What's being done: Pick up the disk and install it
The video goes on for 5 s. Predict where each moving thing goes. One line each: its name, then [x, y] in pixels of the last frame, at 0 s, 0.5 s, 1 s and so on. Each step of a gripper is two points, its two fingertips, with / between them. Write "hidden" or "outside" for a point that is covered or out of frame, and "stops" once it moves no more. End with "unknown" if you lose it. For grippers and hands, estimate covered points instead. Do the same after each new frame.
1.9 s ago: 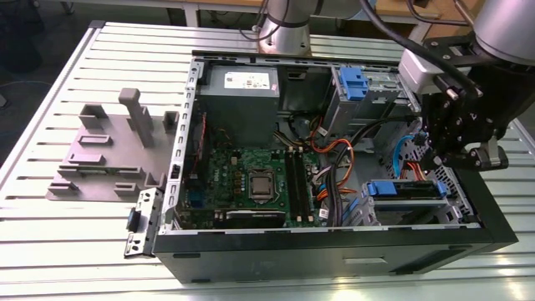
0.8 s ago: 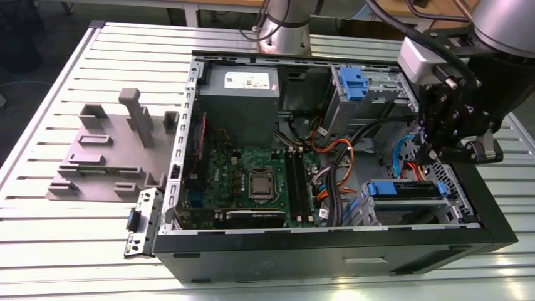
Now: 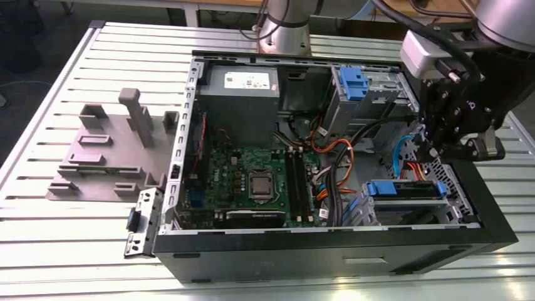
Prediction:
gripper: [423, 158]/[424, 158] [425, 155]/[425, 155] [425, 152]/[425, 152] [424, 150]/[424, 150] [422, 149]/[422, 149] [422, 148]/[422, 148] [423, 145]/[424, 146] [424, 143]/[424, 143] [423, 140]/[424, 140] [422, 137]/[422, 137] [421, 134]/[421, 135]

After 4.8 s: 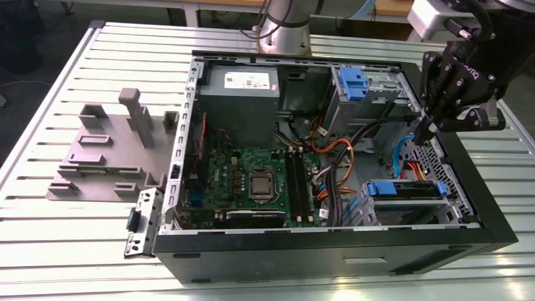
gripper: [421, 135]/[422, 136] [420, 133]/[420, 133] [417, 127]/[421, 135] [416, 124]/[420, 132] [413, 120]/[421, 135] [413, 124]/[421, 138] [412, 129]/[420, 143] [411, 133]/[419, 146] [412, 140]/[416, 145] [412, 142]/[415, 148] [411, 145]/[415, 151]

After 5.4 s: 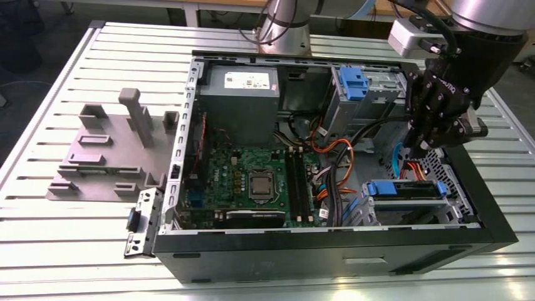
gripper: [410, 146]/[416, 155] [411, 150]/[414, 155] [411, 152]/[413, 155] [408, 152]/[410, 155] [405, 154]/[407, 157] [405, 159]/[407, 162] [404, 159]/[406, 162] [402, 158]/[403, 161] [402, 161]/[404, 164] [403, 165]/[405, 168] [405, 168]/[406, 172]

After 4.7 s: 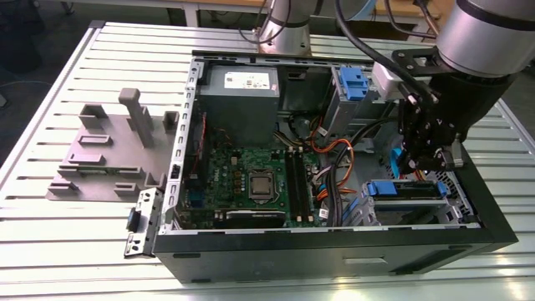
gripper: [404, 166]/[405, 170] [405, 170]/[407, 173] [407, 174]/[409, 178] stops

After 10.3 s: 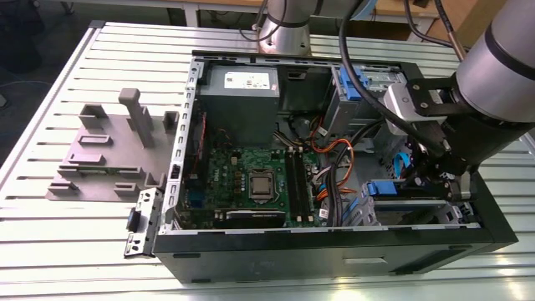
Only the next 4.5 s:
gripper: [410, 177]/[411, 181] [409, 178]/[411, 182] [409, 179]/[410, 183] [409, 180]/[410, 184] [408, 182]/[409, 186] [408, 182]/[409, 186] [408, 180]/[410, 187] [409, 177]/[412, 186] [413, 173]/[416, 182] [417, 169]/[420, 178]

